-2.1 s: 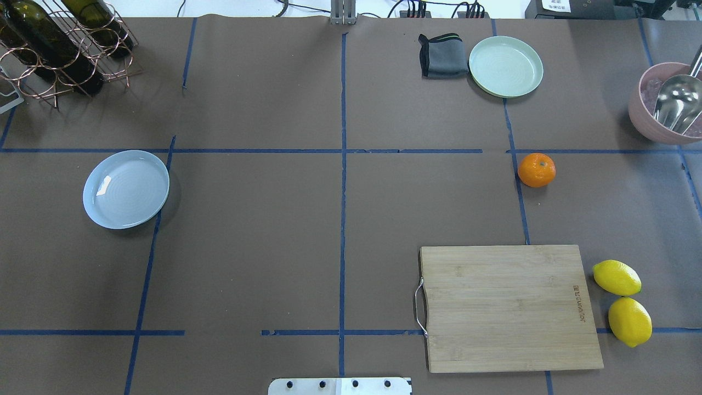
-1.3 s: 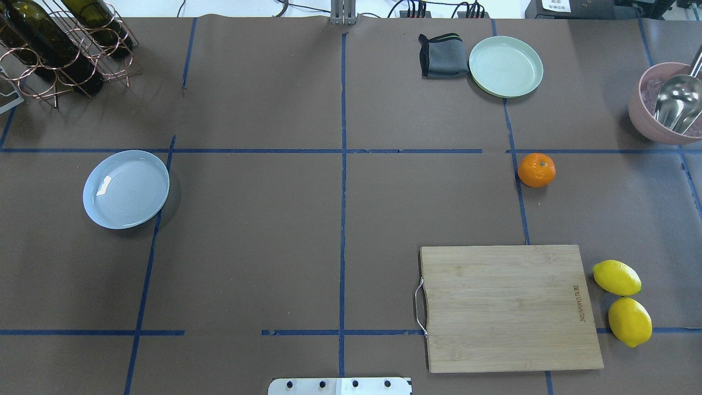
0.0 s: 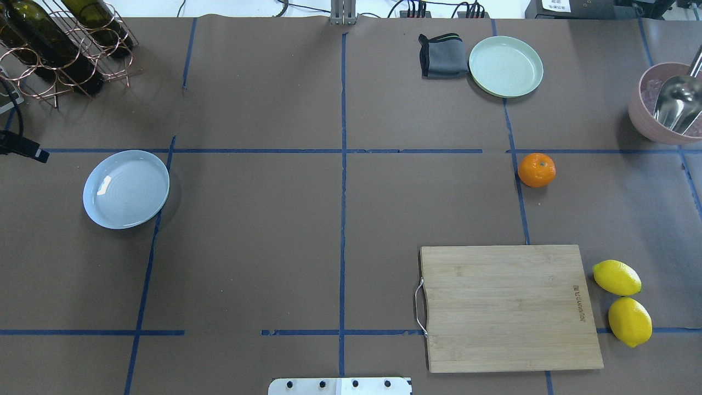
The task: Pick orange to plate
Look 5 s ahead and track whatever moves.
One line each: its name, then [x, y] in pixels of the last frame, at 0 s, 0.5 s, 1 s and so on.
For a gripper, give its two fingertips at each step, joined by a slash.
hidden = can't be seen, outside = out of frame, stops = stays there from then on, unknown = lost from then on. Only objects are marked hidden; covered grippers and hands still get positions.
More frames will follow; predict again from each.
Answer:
light blue plate: [126, 190] [126, 190] [126, 190] [126, 190] [126, 190] [125, 190] [131, 178] [140, 153] [203, 156] [276, 163] [348, 171]
robot's left gripper: [7, 148]/[42, 157] [44, 168]/[80, 173] [62, 180]/[96, 183] [71, 183]/[99, 186] [79, 188]/[101, 190] [88, 189]/[96, 190] [88, 185]/[90, 185] [94, 156]/[95, 156] [185, 140]/[186, 139] [285, 180]/[285, 180] [309, 187]/[310, 187]
robot's right gripper: outside outside outside outside outside outside outside [674, 111]/outside [597, 122]/[636, 126] [563, 130]/[602, 135] [549, 138]/[588, 143]

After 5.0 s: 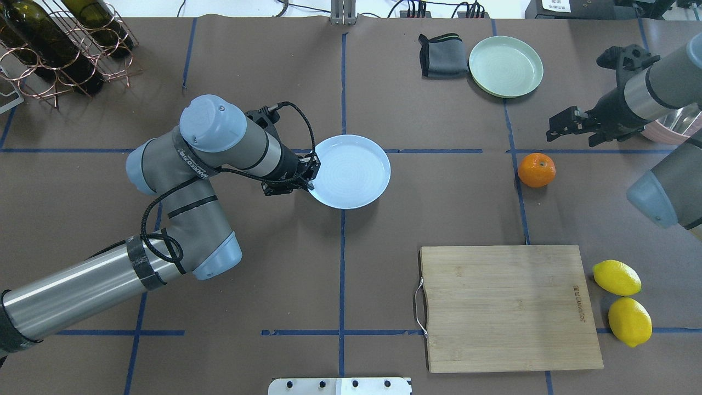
orange: [536, 170] [536, 170] [536, 170] [536, 170] [536, 170] [536, 170] [536, 170] [534, 171] [520, 165] [473, 152] [409, 159]
robot's left gripper: [309, 187]/[310, 187] [296, 188]/[308, 182] [262, 156]/[298, 139] [251, 146]/[287, 129] [245, 147]/[281, 131] [244, 148]/[280, 132] [242, 149]/[278, 133] [242, 149]/[278, 133] [219, 132]/[256, 119] [136, 102]/[176, 105] [75, 108]/[114, 122]
robot's right gripper: [549, 138]/[588, 143] [544, 142]/[583, 146] [534, 157]/[573, 158] [526, 172]/[565, 171] [519, 170]/[557, 169] [520, 169]/[558, 168] [514, 166]/[552, 165] [518, 167]/[549, 166] [511, 162]/[542, 162] [458, 145]/[491, 150] [385, 154]/[417, 160]

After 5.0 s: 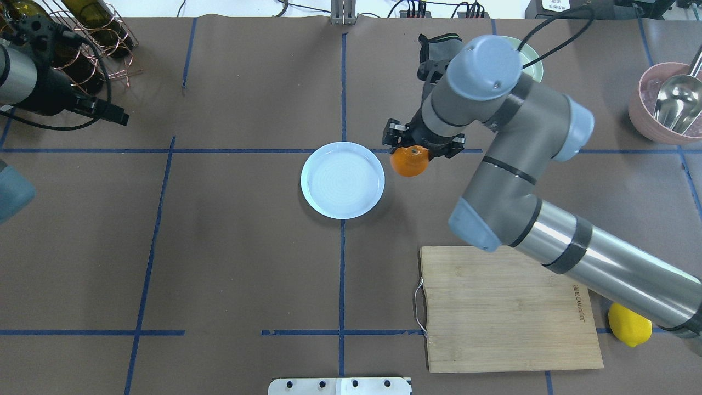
orange: [409, 159] [365, 177] [346, 181] [340, 181] stops
robot's left gripper: [75, 108]/[114, 122] [36, 103]/[76, 118] [24, 101]/[65, 115] outside/[35, 113] outside outside outside outside outside stops
robot's right gripper: [385, 154]/[417, 160] [350, 170]/[381, 176] [334, 174]/[365, 179] [323, 164]/[362, 170] [357, 141]/[399, 146] [465, 123]/[513, 121] [579, 108]/[626, 103] [682, 117]/outside outside outside outside

